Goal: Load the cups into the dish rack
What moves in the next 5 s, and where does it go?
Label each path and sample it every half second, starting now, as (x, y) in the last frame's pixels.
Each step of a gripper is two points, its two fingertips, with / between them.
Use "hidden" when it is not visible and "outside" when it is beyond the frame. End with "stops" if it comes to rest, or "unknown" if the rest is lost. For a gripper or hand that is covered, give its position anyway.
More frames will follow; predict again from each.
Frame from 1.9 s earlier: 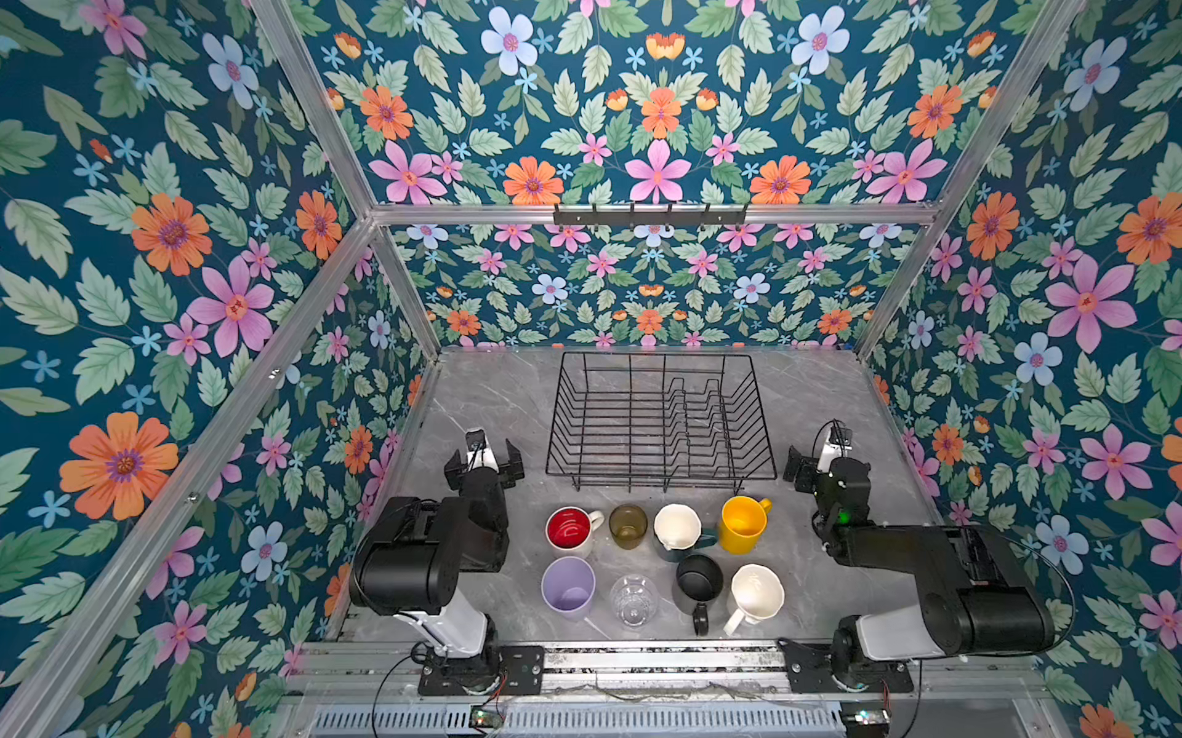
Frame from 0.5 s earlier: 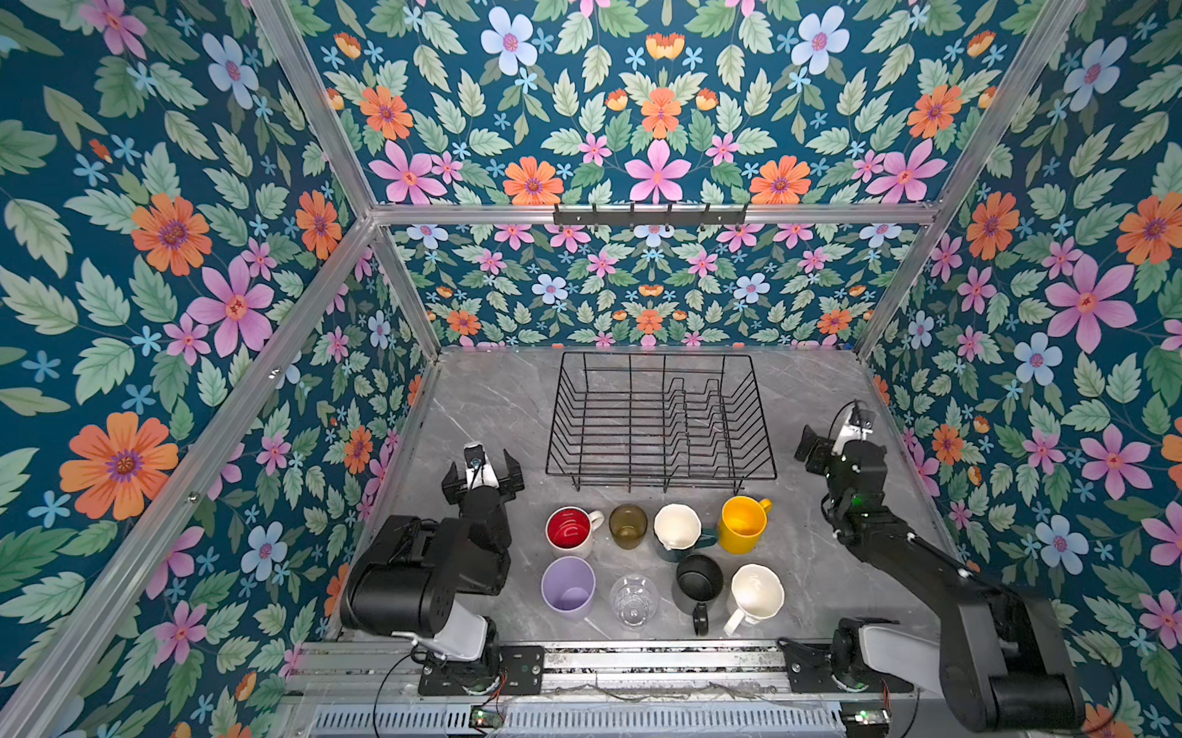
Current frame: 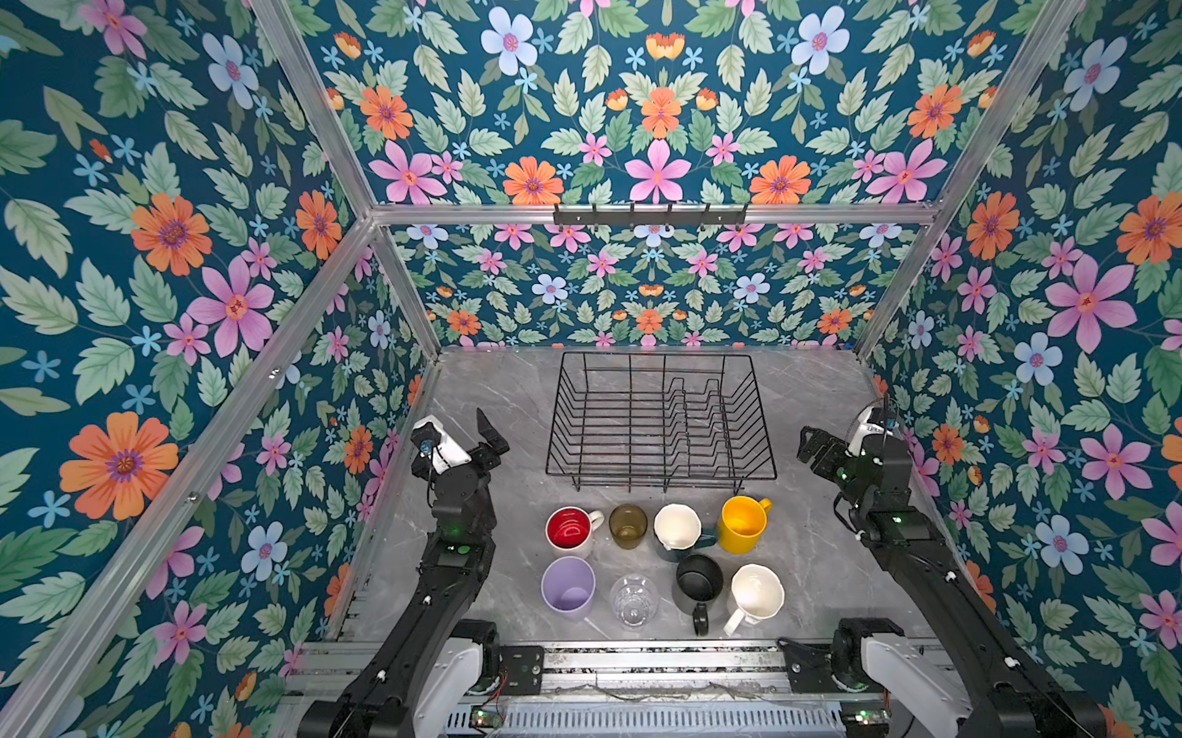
white mug with red interior: (573, 531) (573, 531) (573, 531) (573, 531) (573, 531) (573, 531) (571, 526) (569, 520) (574, 513) (596, 490) (637, 451)
robot's left gripper: (430, 436)/(478, 412) (468, 447)/(511, 427) (511, 488)/(542, 473) (531, 523)/(557, 510) (533, 537)/(561, 525) (540, 535)/(565, 525) (548, 532)/(561, 528) (549, 531)/(553, 530) (552, 523)/(556, 522) (575, 501)/(578, 501) (624, 450)/(626, 450)
robot's right gripper: (804, 430)/(845, 449) (777, 432)/(816, 445) (767, 437)/(799, 446) (766, 441)/(798, 449) (764, 443)/(796, 451) (760, 446)/(791, 454) (758, 448)/(789, 455) (757, 445)/(787, 453) (756, 443)/(786, 451) (753, 440)/(782, 446) (742, 439)/(764, 434)

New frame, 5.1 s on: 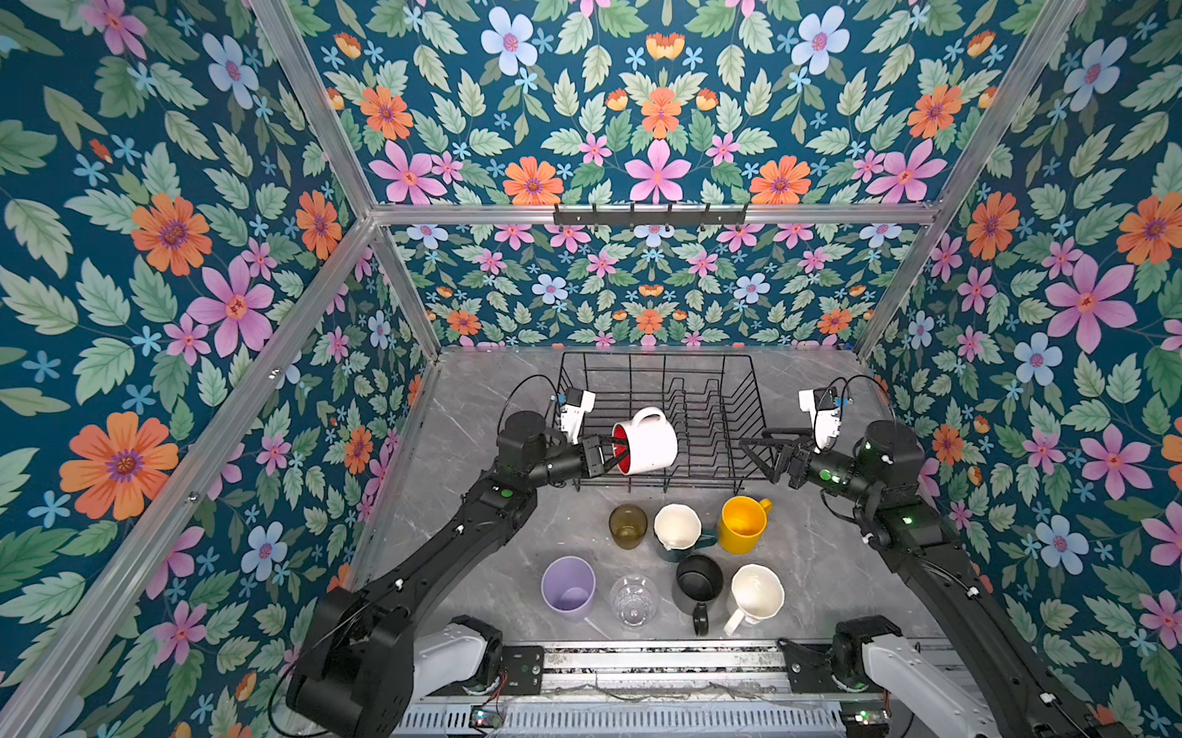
white mug with red interior: (646, 443) (658, 439) (660, 443) (663, 447) (664, 450) (663, 450) (661, 448) (661, 446) (659, 443) (680, 428) (707, 408)
robot's left gripper: (632, 444)/(634, 444) (648, 440)/(649, 440) (652, 446)/(653, 446) (655, 450)/(656, 449) (656, 453)/(657, 453) (655, 453)/(656, 453) (656, 452)/(656, 452) (656, 452)/(656, 451) (655, 450)/(656, 450) (653, 450)/(658, 448) (607, 431)/(635, 429)
robot's right gripper: (741, 441)/(761, 432) (725, 454)/(732, 420) (693, 464)/(696, 418) (682, 463)/(681, 417) (661, 471)/(658, 428) (651, 472)/(647, 432) (646, 471)/(641, 433) (645, 469)/(640, 434) (644, 465)/(639, 432) (653, 460)/(652, 427) (692, 414)/(715, 397)

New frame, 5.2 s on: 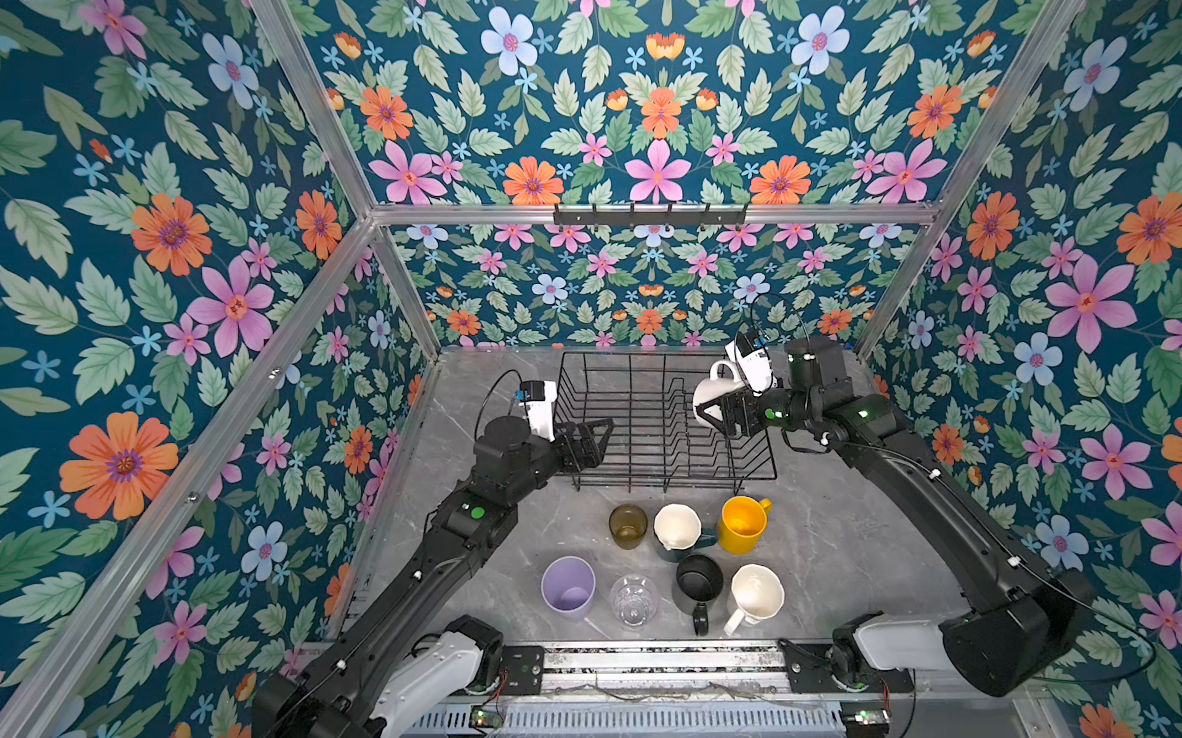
robot's left gripper: (576, 425)/(613, 424) (530, 419)/(577, 419) (528, 422)/(576, 422) (529, 421)/(577, 421) (529, 421)/(577, 421) (529, 421)/(577, 420) (528, 421)/(576, 420) (526, 422)/(574, 420) (524, 424)/(572, 422) (520, 430)/(569, 426) (516, 462)/(562, 455)

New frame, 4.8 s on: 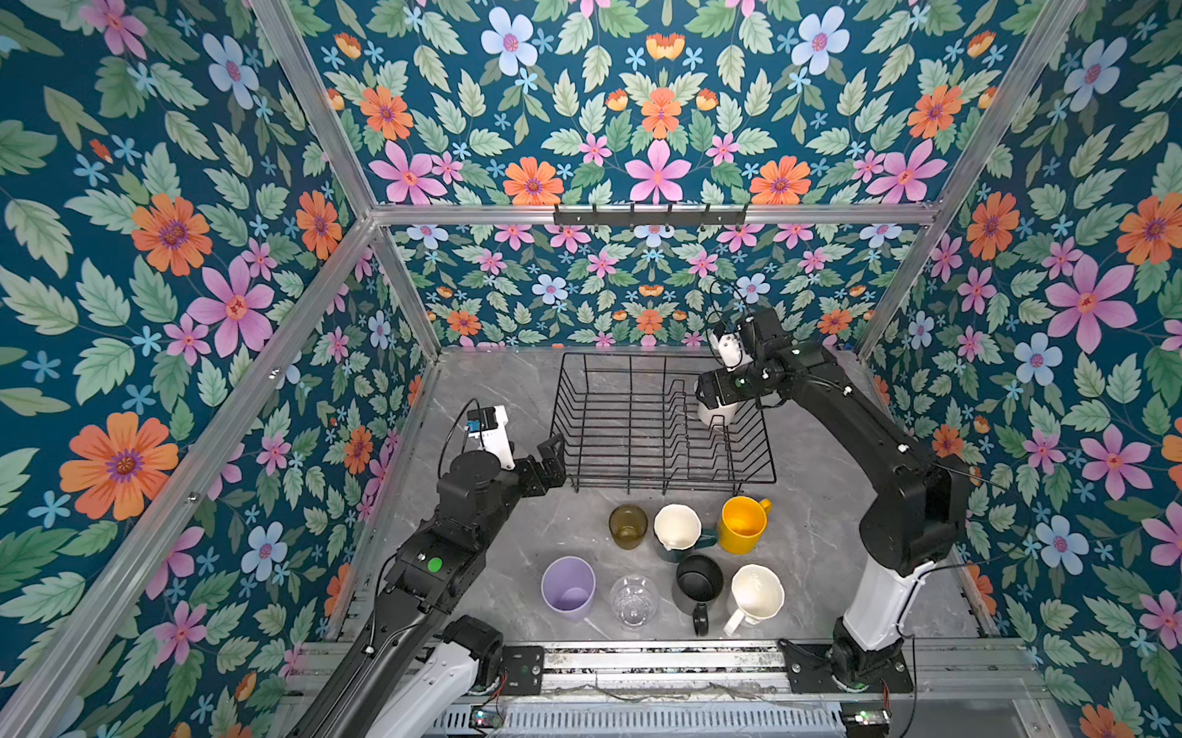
lavender plastic cup: (569, 587) (569, 587) (569, 587) (569, 587) (569, 585) (572, 577) (571, 546) (587, 497) (617, 454) (635, 441) (641, 443)
robot's left gripper: (516, 444)/(564, 438) (523, 500)/(564, 494) (535, 562)/(569, 554) (538, 578)/(566, 572) (543, 579)/(566, 575) (552, 573)/(563, 572) (554, 552)/(556, 551) (553, 493)/(556, 493) (589, 441)/(591, 441) (612, 435)/(613, 435) (616, 434)/(617, 435)
robot's right gripper: (699, 395)/(736, 385) (696, 417)/(735, 406) (698, 425)/(737, 415) (699, 428)/(738, 418) (696, 431)/(735, 421) (698, 436)/(737, 425) (693, 437)/(731, 426) (681, 435)/(712, 425) (696, 430)/(709, 424) (692, 434)/(693, 424) (670, 447)/(666, 434)

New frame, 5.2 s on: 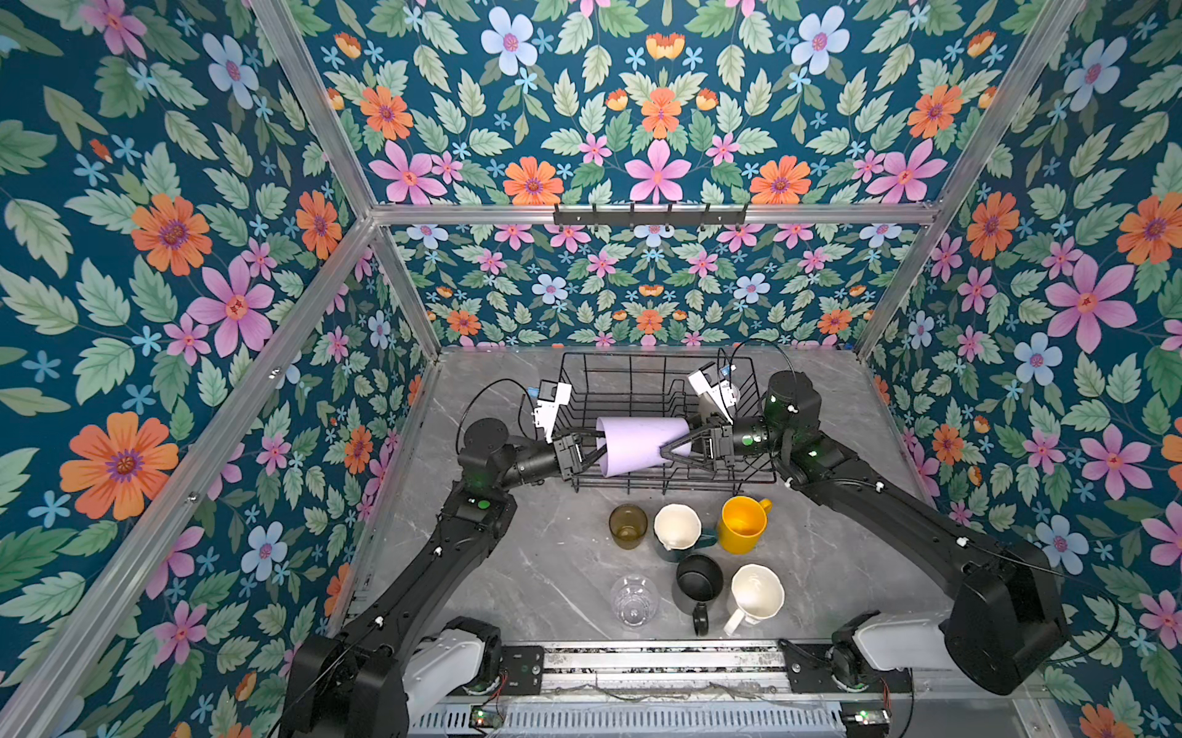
lavender plastic cup: (643, 445) (643, 446) (643, 446) (647, 441) (658, 428) (680, 410) (707, 386) (706, 376) (693, 378) (685, 381) (681, 384)
robot's left gripper: (616, 435)/(617, 435) (618, 438)/(618, 438) (618, 438)/(618, 439) (619, 439)/(619, 440) (617, 437)/(622, 440) (594, 426)/(616, 433) (544, 425)/(582, 423) (526, 430)/(568, 426) (520, 435)/(562, 430) stops
robot's right gripper: (662, 450)/(658, 437) (651, 452)/(647, 441) (648, 454)/(643, 444) (648, 456)/(644, 449) (650, 450)/(647, 441) (688, 418)/(695, 411) (710, 393)/(737, 388) (708, 384)/(736, 377) (693, 387)/(720, 376) (682, 392)/(707, 380) (678, 396)/(702, 383)

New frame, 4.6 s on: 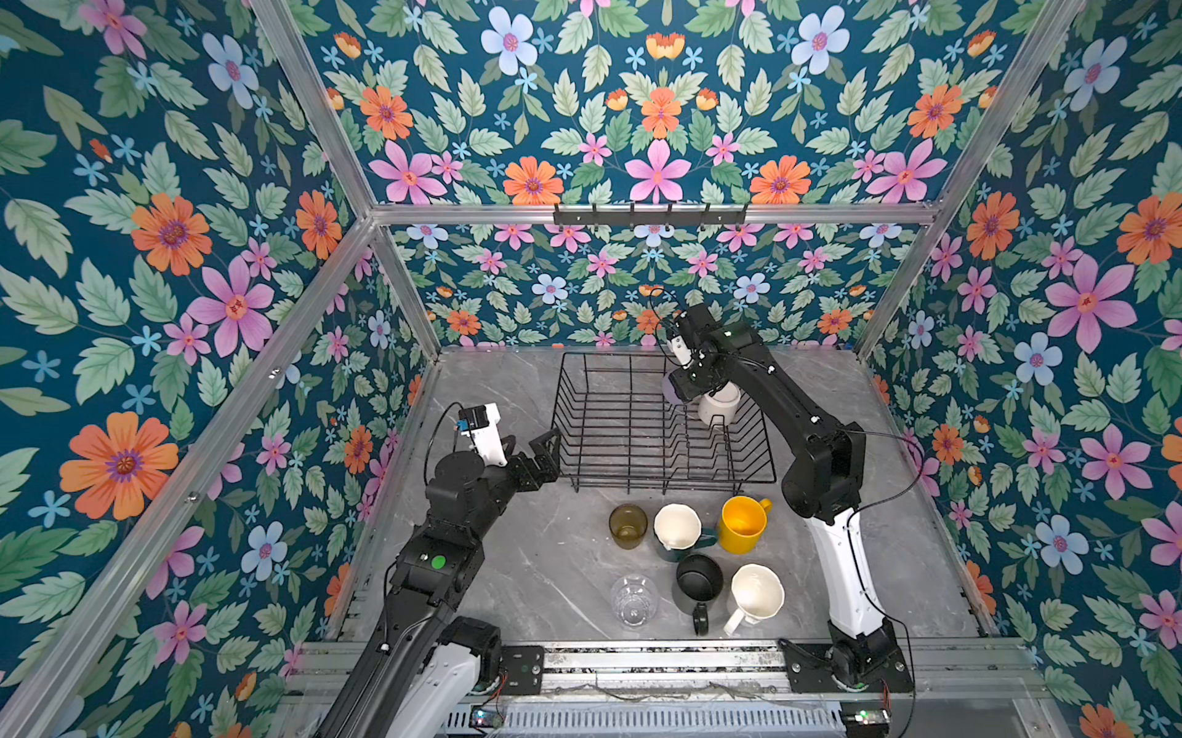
robot's left gripper: (516, 438)/(560, 432) (517, 439)/(560, 433) (516, 441)/(560, 435) (514, 441)/(558, 434) (514, 443)/(558, 435) (518, 451)/(560, 444) (521, 473)/(561, 466) (552, 492)/(585, 488) (574, 516)/(607, 517) (588, 519)/(622, 523) (596, 517)/(628, 520)
robot's right gripper: (681, 394)/(705, 381) (677, 396)/(701, 383) (672, 402)/(700, 386) (672, 400)/(701, 385) (676, 397)/(709, 387) (685, 413)/(717, 405) (690, 421)/(725, 413) (698, 422)/(734, 415) (700, 424)/(737, 417) stops

